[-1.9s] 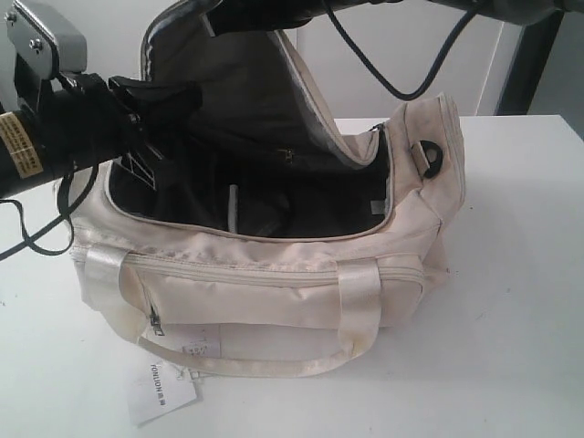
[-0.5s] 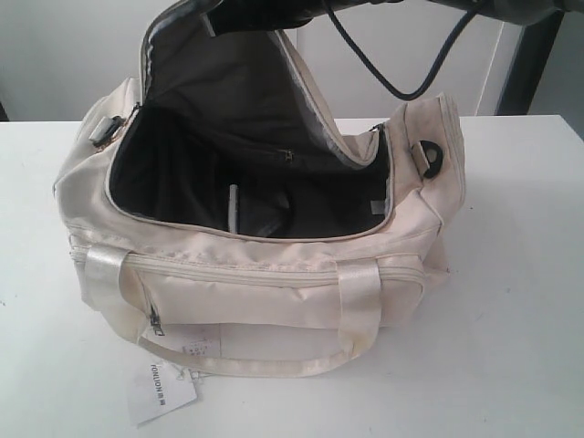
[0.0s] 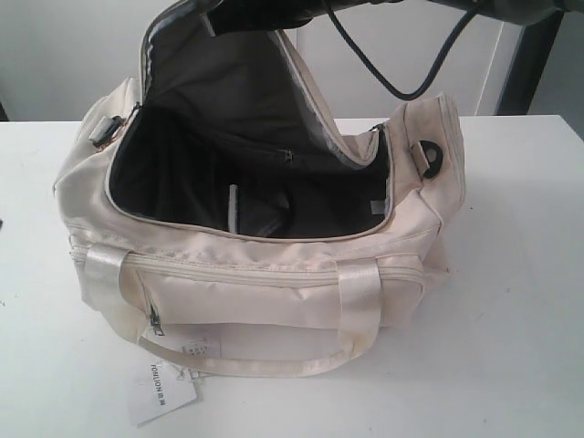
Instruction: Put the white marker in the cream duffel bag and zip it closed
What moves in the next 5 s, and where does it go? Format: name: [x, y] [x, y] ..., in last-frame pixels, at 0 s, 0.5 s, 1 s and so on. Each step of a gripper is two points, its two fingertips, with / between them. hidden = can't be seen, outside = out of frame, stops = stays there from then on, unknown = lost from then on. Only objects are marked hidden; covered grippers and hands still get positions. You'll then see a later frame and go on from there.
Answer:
cream duffel bag: [261, 205] [261, 205] [261, 205] [261, 205] [261, 205] [261, 205] [261, 206] [261, 213] [261, 218] stops
left gripper: outside [13, 91]/[26, 148] [43, 102]/[21, 130] [77, 107]/[52, 126] [98, 119]/[76, 142] [104, 117]/[91, 132] [107, 113]/[99, 121] [109, 112]/[103, 120] [108, 110]/[102, 118] [104, 108]/[100, 117] [102, 107]/[99, 115]
right gripper: [228, 22]/[237, 26] [228, 22]/[237, 26] [228, 22]/[237, 26] [228, 22]/[237, 26] [228, 22]/[237, 26] [228, 22]/[237, 26] [231, 27]/[240, 31] [239, 76]/[249, 79] [236, 157]/[245, 160] [204, 198]/[231, 192] [104, 184]/[149, 172]

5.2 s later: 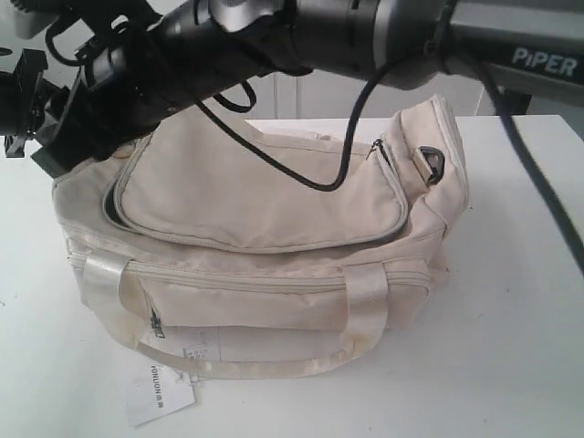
right gripper: [50, 172]/[99, 159] [83, 193]/[113, 181] [115, 214]/[128, 203] [122, 203]/[135, 195] [122, 202]/[137, 194] [143, 219]/[173, 199] [153, 202]/[186, 184] [153, 162]/[175, 159] [143, 173]/[173, 176] [144, 183]/[170, 186] [161, 178]/[169, 178]

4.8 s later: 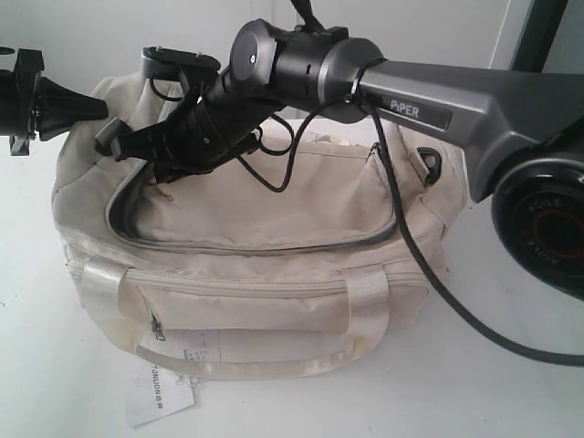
left gripper: [108, 106]/[106, 114] [109, 106]/[107, 114] [109, 102]/[107, 111] [105, 100]/[101, 113] [95, 100]/[84, 125] [80, 87]/[65, 118] [116, 85]/[98, 104] [127, 97]/[121, 107] [127, 98]/[125, 107] stops
right gripper: [157, 181]/[166, 181] [166, 173]/[173, 174] [156, 164]/[164, 166] [150, 166]/[158, 167] [150, 170]/[157, 171] [150, 174]/[157, 176] [150, 176]/[157, 178] [150, 177]/[157, 179] [147, 181]/[154, 183] [144, 188]/[151, 190] [143, 196]/[151, 198]

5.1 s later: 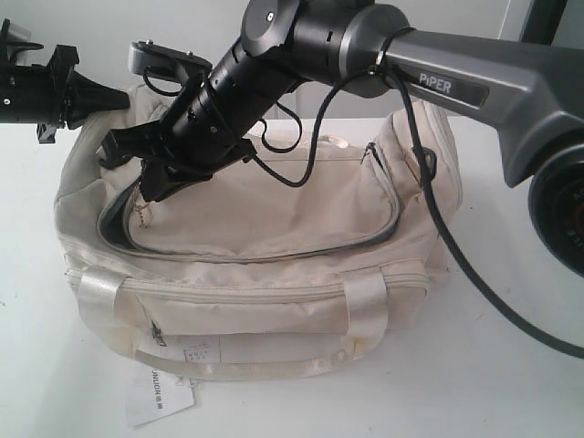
left gripper: [130, 97]/[127, 105] [130, 97]/[128, 105] [130, 96]/[128, 104] [130, 96]/[128, 104] [130, 95]/[127, 103] [130, 95]/[127, 103] [129, 93]/[126, 102] [125, 93]/[122, 102] [116, 91]/[112, 104] [74, 83]/[60, 114] [57, 120]/[35, 155]
right gripper: [143, 198]/[151, 200] [140, 209]/[147, 211] [123, 218]/[130, 220] [115, 227]/[122, 229] [111, 232]/[118, 235] [110, 234]/[117, 238] [105, 228]/[113, 232] [106, 235]/[114, 239] [120, 245]/[128, 249] [130, 249]/[138, 253] [131, 249]/[140, 254]

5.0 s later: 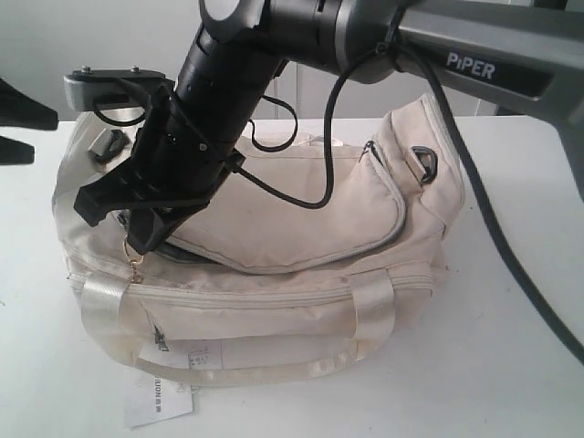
left gripper: [57, 120]/[35, 155] [91, 201]/[71, 234] [99, 199]/[95, 209] [99, 199]/[95, 209] [100, 199]/[96, 209] [101, 197]/[99, 207] stops
right gripper: [131, 249]/[140, 254] [131, 248]/[140, 253] [132, 245]/[141, 250] [133, 245]/[142, 250] [135, 244]/[143, 248] [139, 240]/[148, 245] [153, 252]/[161, 257] [170, 258]/[178, 263] [186, 264]/[194, 268] [203, 269]/[211, 273] [228, 269]/[237, 274]

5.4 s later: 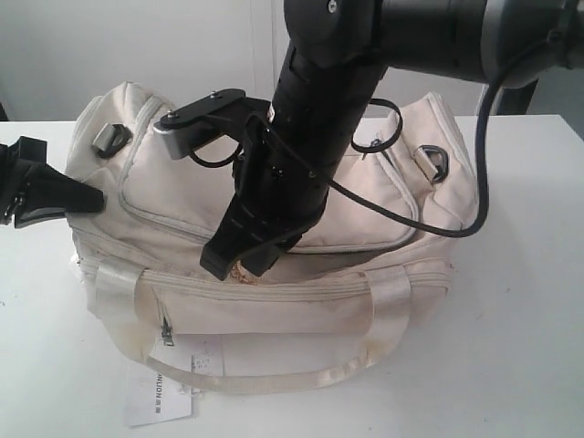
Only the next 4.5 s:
right gripper: [248, 270]/[257, 275] [263, 265]/[273, 269] [278, 259]/[287, 264] [289, 255]/[298, 259] [302, 255]/[311, 260] [320, 260]/[329, 264] [343, 247]/[352, 252] [359, 239]/[368, 244] [381, 228]/[390, 233] [390, 225]/[400, 229]

